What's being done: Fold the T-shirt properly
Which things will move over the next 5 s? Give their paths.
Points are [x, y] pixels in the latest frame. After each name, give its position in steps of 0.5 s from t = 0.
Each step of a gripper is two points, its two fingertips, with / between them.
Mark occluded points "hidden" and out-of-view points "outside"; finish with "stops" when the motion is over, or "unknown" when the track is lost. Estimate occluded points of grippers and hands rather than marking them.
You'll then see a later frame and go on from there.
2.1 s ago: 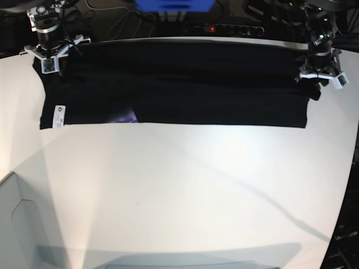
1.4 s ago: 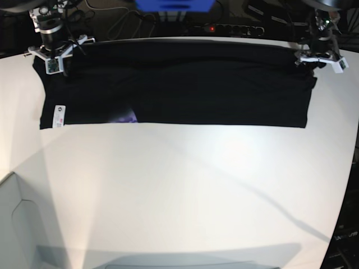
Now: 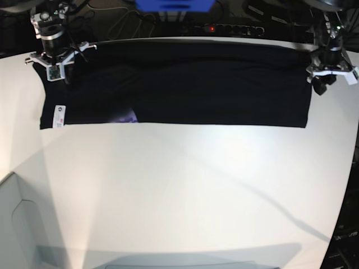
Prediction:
black T-shirt: [175, 83] [174, 83] [174, 83] [173, 85] [173, 86] [173, 87] [173, 87] [163, 89] [147, 90] [139, 91] [134, 92]
robot's left gripper: [329, 84]/[319, 92] [317, 77]/[309, 86] [323, 80]/[314, 89] [337, 80]/[327, 90] [318, 82]/[305, 92] [315, 80]/[303, 90] [303, 84]/[302, 85] [289, 100]/[288, 101] [208, 107]/[207, 107] [161, 104]/[159, 104] [143, 109]/[141, 108]
robot's right gripper: [70, 82]/[68, 82] [56, 82]/[55, 82] [64, 78]/[45, 80] [62, 81]/[44, 84] [79, 77]/[61, 80] [79, 80]/[62, 83] [80, 80]/[63, 83] [80, 83]/[63, 85] stops

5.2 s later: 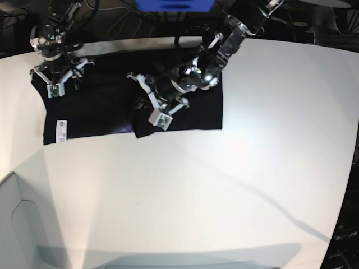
black T-shirt: [132, 92] [131, 92] [131, 92] [131, 92] [128, 91] [120, 88] [112, 85] [113, 89] [127, 103] [141, 117] [147, 123]
robot's left gripper: [138, 106]/[136, 105] [137, 112]/[118, 100] [174, 105]/[168, 101] [128, 85]/[123, 79] [141, 106]/[135, 100] [155, 84]/[150, 78] [116, 82]/[112, 75] [163, 96]/[157, 91] [175, 119]/[170, 115] [202, 159]/[196, 156] [203, 166]/[197, 162]
robot's right gripper: [79, 85]/[62, 88] [79, 85]/[62, 88] [79, 86]/[62, 88] [74, 92]/[56, 95] [74, 92]/[56, 95] [73, 97]/[55, 100] [73, 96]/[55, 99] [73, 103]/[55, 106] [74, 106]/[56, 108] [72, 111]/[53, 113] [83, 115]/[65, 117]

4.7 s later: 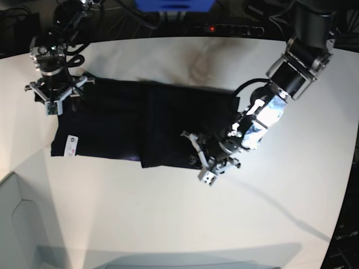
black T-shirt: [147, 123] [147, 123] [147, 123] [147, 124] [146, 125] [149, 124] [171, 132] [186, 133] [199, 133] [209, 133] [214, 131]
robot's left gripper: [197, 165]/[191, 161] [223, 153]/[217, 151] [229, 143]/[223, 141] [228, 141]/[222, 139] [229, 139]/[223, 138] [228, 139]/[222, 137] [228, 140]/[222, 139] [227, 141]/[221, 139] [260, 134]/[254, 134] [262, 144]/[257, 145] [284, 127]/[278, 129]
robot's right gripper: [76, 108]/[58, 110] [80, 119]/[63, 120] [73, 124]/[57, 125] [74, 123]/[58, 123] [70, 124]/[68, 124] [62, 136]/[59, 136] [152, 151]/[149, 153] [214, 151]/[212, 153] [216, 152]/[215, 154] [231, 140]/[229, 143] [249, 133]/[248, 135]

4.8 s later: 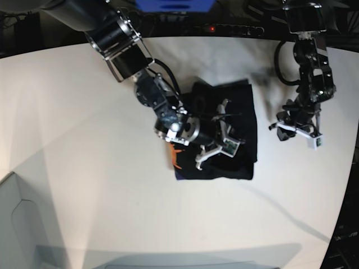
black T-shirt: [214, 132] [214, 129] [214, 125] stops
robot's left gripper: [286, 138]/[280, 140] [274, 123]/[269, 125] [268, 129]/[263, 130] [290, 124]/[285, 126] [322, 114]/[317, 117] [321, 114]/[316, 117] [320, 110]/[315, 113] [326, 107]/[322, 110] [322, 103]/[318, 107] [321, 102]/[317, 106] [322, 100]/[317, 103]
robot's right gripper: [241, 142]/[239, 144] [257, 133]/[256, 136] [261, 127]/[260, 130] [269, 114]/[264, 131] [224, 135]/[213, 150] [186, 110]/[174, 123] [203, 110]/[193, 124] [222, 89]/[221, 91] [197, 83]/[188, 96] [189, 77]/[179, 90] [201, 75]/[194, 87]

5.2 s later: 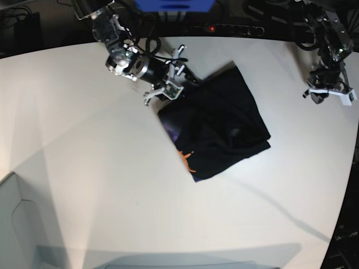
robot's right gripper: [198, 83]/[190, 94] [208, 107]/[204, 113] [215, 102]/[212, 108] [212, 113]/[207, 120] [193, 78]/[185, 90] [194, 84]/[182, 99] [197, 93]/[196, 94] [212, 118]/[211, 119] [213, 100]/[212, 101] [218, 102]/[206, 119] [209, 98]/[197, 119]

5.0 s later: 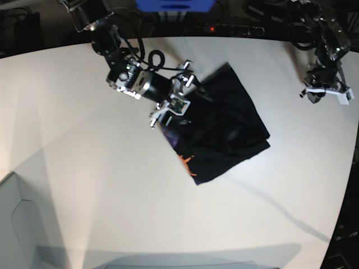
black T-shirt: [214, 125] [214, 125] [215, 125] [216, 124] [219, 118] [220, 115] stops
robot's left gripper: [318, 99]/[313, 102] [315, 102]/[311, 105] [315, 101]/[311, 104] [315, 101]/[311, 104] [309, 102]/[304, 106] [299, 103]/[294, 106] [301, 107]/[296, 109] [289, 117]/[284, 120] [251, 134]/[235, 143] [234, 128]/[233, 129] [259, 122]/[259, 122]
robot's right gripper: [209, 98]/[197, 119] [201, 133]/[185, 153] [202, 125]/[187, 142] [198, 128]/[197, 130] [200, 113]/[199, 114] [213, 96]/[208, 104] [226, 68]/[220, 87] [201, 100]/[191, 118] [179, 114]/[166, 130] stops

